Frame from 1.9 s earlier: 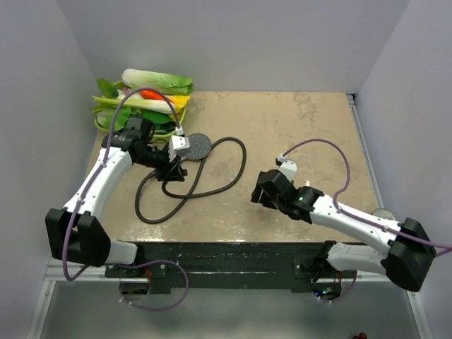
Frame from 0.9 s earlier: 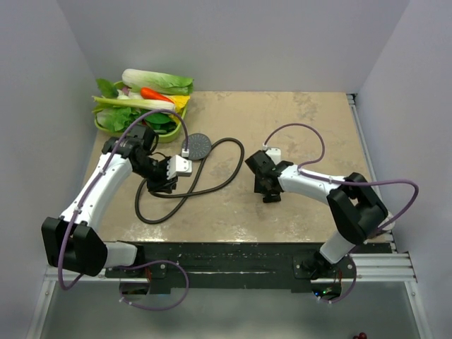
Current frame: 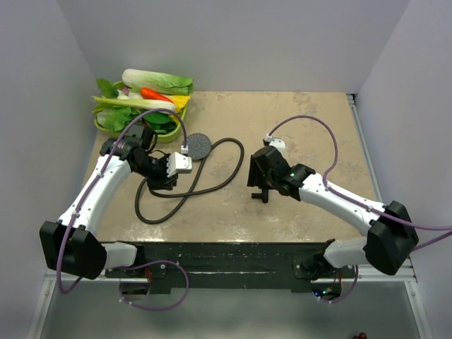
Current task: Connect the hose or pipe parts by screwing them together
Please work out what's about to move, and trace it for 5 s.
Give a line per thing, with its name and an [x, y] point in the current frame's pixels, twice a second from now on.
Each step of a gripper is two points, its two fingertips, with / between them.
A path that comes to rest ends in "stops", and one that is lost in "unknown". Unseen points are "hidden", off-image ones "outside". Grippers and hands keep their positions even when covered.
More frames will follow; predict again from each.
black T-shaped pipe fitting: [261, 196] [261, 196] [259, 198] [238, 197] [230, 196] [227, 196] [224, 196] stops
robot's left gripper: [172, 184]/[172, 189] [173, 183]/[173, 188] [176, 189]/[176, 194] [198, 210]/[197, 214] [208, 209]/[207, 212] [211, 207]/[210, 210] [215, 202]/[215, 205] [215, 203]/[214, 205] [213, 204]/[212, 207] [212, 203]/[211, 206] [212, 200]/[212, 203]
robot's right gripper: [250, 179]/[266, 181] [258, 191]/[274, 193] [261, 192]/[262, 192] [239, 188]/[244, 187] [226, 199]/[232, 196] [231, 192]/[237, 190] [229, 188]/[235, 187] [228, 188]/[235, 186] [226, 188]/[233, 187] stops

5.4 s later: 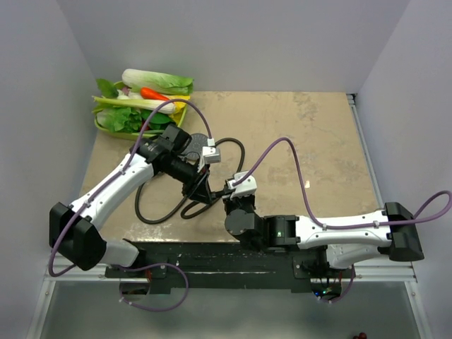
black T-shaped pipe fitting: [225, 193] [225, 195] [224, 198] [223, 201] [223, 207] [212, 218] [226, 218] hidden hidden hidden [235, 220]
robot's left gripper: [213, 200]/[213, 204] [213, 201]/[213, 204] [210, 205]/[211, 209] [208, 204]/[209, 208] [209, 208]/[209, 213] [211, 206]/[211, 210] [208, 205]/[208, 210] [213, 210]/[212, 215] [218, 218]/[216, 221] [216, 213]/[214, 215] [222, 220]/[220, 222]
robot's right gripper: [225, 186]/[232, 184] [226, 188]/[233, 187] [224, 194]/[230, 191] [223, 198]/[229, 196] [225, 203]/[230, 201] [213, 212]/[218, 210] [227, 214]/[233, 212] [230, 216]/[236, 213] [229, 219]/[235, 216] [239, 217]/[246, 214] [240, 208]/[247, 205]

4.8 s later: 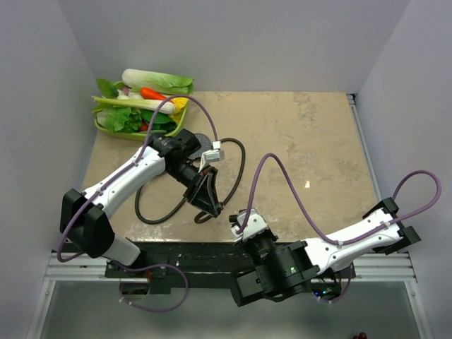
black T-shaped pipe fitting: [235, 220] hidden [226, 143] [233, 130] [230, 160] [242, 165] [230, 184] stops
robot's left gripper: [220, 213]/[218, 215] [218, 212]/[216, 214] [213, 186]/[212, 187] [210, 179]/[209, 180] [211, 181]/[210, 183] [216, 197]/[215, 198] [217, 197]/[216, 197] [218, 198]/[217, 199] [218, 195]/[217, 196] [220, 197]/[219, 199] [220, 198]/[219, 199]
robot's right gripper: [242, 214]/[249, 211] [234, 197]/[241, 194] [236, 149]/[245, 148] [240, 120]/[249, 116] [227, 164]/[232, 160] [242, 171]/[248, 166] [229, 184]/[234, 179] stops

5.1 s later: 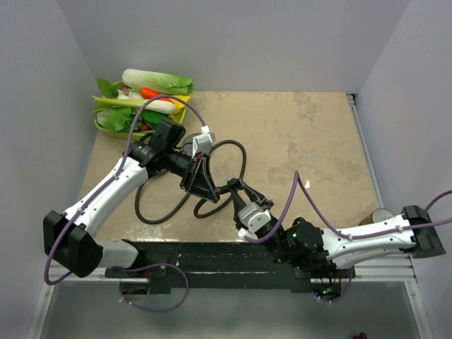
black T-shaped pipe fitting: [229, 186] [230, 189] [235, 187] [233, 187] [231, 186] [230, 186] [228, 187] [228, 189] [223, 202] [205, 245] [197, 263]
robot's left gripper: [220, 198]/[219, 199] [220, 198]/[219, 199] [221, 197]/[219, 199] [221, 197]/[220, 199] [221, 197]/[220, 199] [221, 197]/[220, 199] [221, 199]/[219, 201] [220, 201]/[218, 202] [218, 199]/[217, 201] [218, 193]/[218, 196] [206, 200]/[206, 204]
robot's right gripper: [228, 187]/[234, 181] [231, 188]/[237, 183] [236, 187]/[242, 182] [237, 184]/[243, 179] [234, 184]/[241, 179] [230, 186]/[237, 181] [227, 187]/[234, 182] [226, 191]/[232, 186] [226, 195]/[232, 190] [213, 215]/[213, 215] [213, 237]/[218, 229]

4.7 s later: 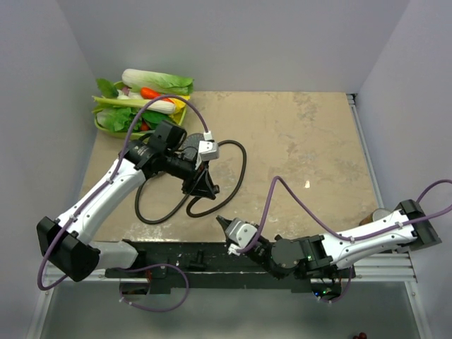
black T-shaped pipe fitting: [197, 263] [197, 263] [197, 263] [195, 261] [192, 260] [192, 262] hidden hidden [228, 209] [231, 205] [230, 212]
robot's left gripper: [216, 193]/[216, 197] [199, 193]/[200, 197] [192, 189]/[193, 192] [189, 185]/[191, 189] [188, 185]/[190, 189] [188, 186]/[189, 189] [188, 187]/[189, 191] [187, 187]/[189, 190] [178, 190]/[180, 194] [182, 187]/[187, 200] [187, 169]/[197, 191]
robot's right gripper: [217, 216]/[217, 216] [202, 265]/[209, 251] [191, 263]/[200, 251] [190, 260]/[197, 253] [190, 257]/[202, 246] [191, 268]/[198, 257] [195, 266]/[200, 258] [203, 233]/[205, 229] [223, 208]/[226, 207] [226, 199]/[228, 201] [228, 184]/[234, 186]

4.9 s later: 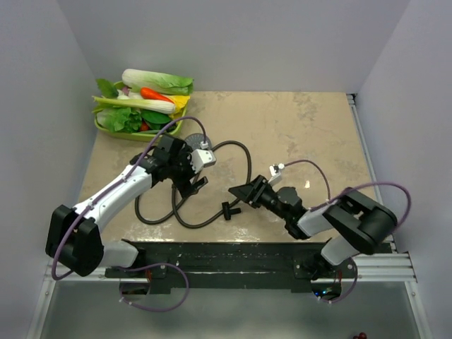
black T-shaped pipe fitting: [230, 212] [231, 213] hidden hidden [227, 172] [216, 170] [198, 167] [193, 168] [190, 170] [185, 168] [179, 164]
robot's left gripper: [187, 171]/[197, 192] [172, 168]/[185, 186] [157, 169]/[171, 185] [158, 170]/[171, 187] [158, 163]/[172, 182] [179, 164]/[187, 187] [190, 152]/[198, 179] [189, 159]/[195, 183] [187, 164]/[192, 185] [190, 171]/[191, 176] [177, 162]/[179, 168]
robot's right gripper: [229, 189]/[234, 192] [212, 186]/[227, 179] [222, 217]/[237, 206] [228, 213]/[235, 208] [226, 207]/[230, 205] [217, 157]/[219, 158] [200, 157]/[199, 160] [193, 164]/[193, 167] [193, 163]/[192, 167] [188, 161]/[187, 164] [206, 142]/[205, 148]

